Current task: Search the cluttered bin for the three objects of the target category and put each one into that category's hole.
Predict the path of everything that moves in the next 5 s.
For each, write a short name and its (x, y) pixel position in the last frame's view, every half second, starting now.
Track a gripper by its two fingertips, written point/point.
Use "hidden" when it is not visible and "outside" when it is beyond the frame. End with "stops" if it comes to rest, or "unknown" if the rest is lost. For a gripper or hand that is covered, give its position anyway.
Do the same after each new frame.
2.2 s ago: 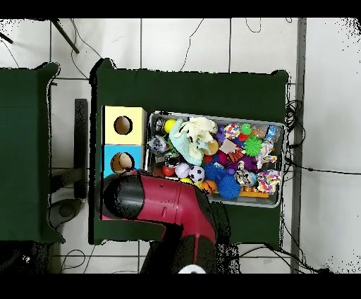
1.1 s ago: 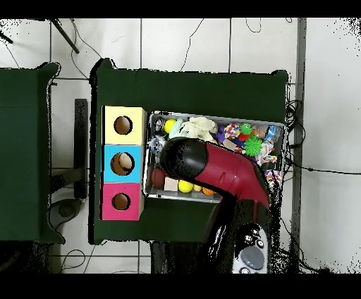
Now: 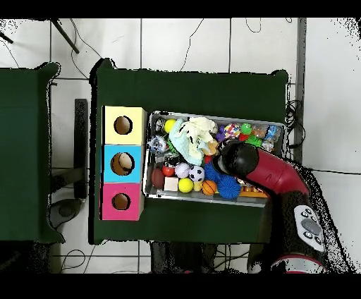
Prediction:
gripper: (228, 148)/(235, 157) (220, 148)/(228, 156) (217, 147)/(225, 155) (221, 148)/(230, 155) (228, 147)/(237, 154) (233, 149)/(241, 156) (234, 155)/(243, 161) (230, 159)/(238, 165) (226, 157)/(234, 163) (227, 158)/(232, 161) (230, 160)/(230, 160)

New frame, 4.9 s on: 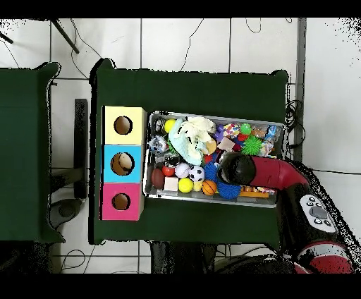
orange striped tiger plush: hidden hidden (232, 139) (230, 127) (219, 124) (191, 125) (160, 136) (147, 163) (144, 187) (134, 205) (127, 211)
gripper: (230, 160)/(230, 160) (231, 157)/(231, 157) (235, 143)/(235, 143) (234, 132)/(234, 132) (221, 129)/(221, 129) (192, 129)/(192, 129) (159, 142)/(159, 142) (148, 168)/(148, 168) (147, 194)/(147, 194) (136, 210)/(136, 210) (130, 214)/(130, 214)

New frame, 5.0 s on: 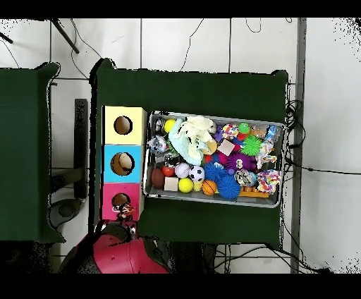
orange striped tiger plush: (127, 211) (127, 210) (124, 202) (123, 198) (124, 197) (123, 197) stops
gripper: (130, 214)/(130, 214) (131, 214)/(131, 214) (129, 205)/(129, 205) (125, 199)/(125, 199) (127, 199)/(127, 199) (126, 199)/(126, 199) (123, 199)/(123, 199) (123, 199)/(123, 199) (122, 198)/(122, 198) (123, 197)/(124, 197) (118, 195)/(129, 198)

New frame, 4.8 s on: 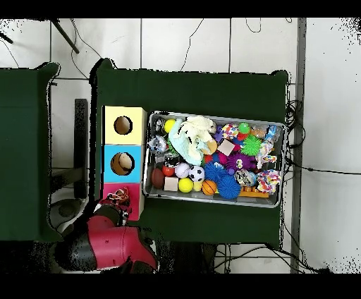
gripper: (118, 195)/(129, 198) (118, 195)/(129, 198) (118, 198)/(130, 202) (115, 213)/(127, 217) (114, 215)/(126, 219) (112, 214)/(125, 218) (116, 211)/(120, 212) (120, 210)/(120, 210) (130, 204)/(130, 204) stops

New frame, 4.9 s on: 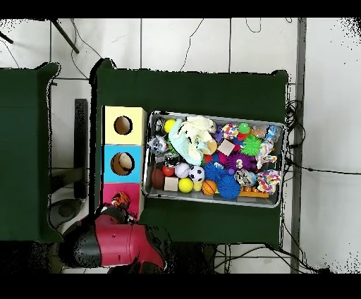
gripper: (128, 204)/(128, 204) (128, 204)/(128, 204) (125, 207)/(125, 207) (123, 206)/(123, 206) (125, 203)/(125, 203) (129, 200)/(129, 200) (131, 200)/(131, 200) (127, 194)/(127, 194) (123, 193)/(123, 193) (125, 184)/(125, 184) (143, 166)/(143, 166)

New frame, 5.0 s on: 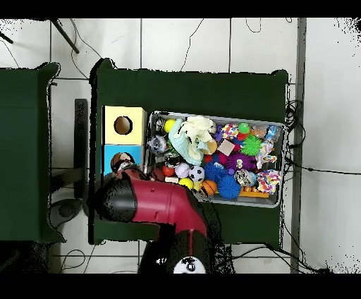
gripper: (140, 169)/(140, 169) (165, 148)/(165, 148) (180, 141)/(180, 141) (182, 144)/(182, 144) (177, 146)/(177, 146) (170, 144)/(176, 147) (166, 143)/(177, 148) (165, 143)/(177, 148) (173, 135)/(184, 140) (179, 121)/(190, 127) (184, 110)/(195, 115)

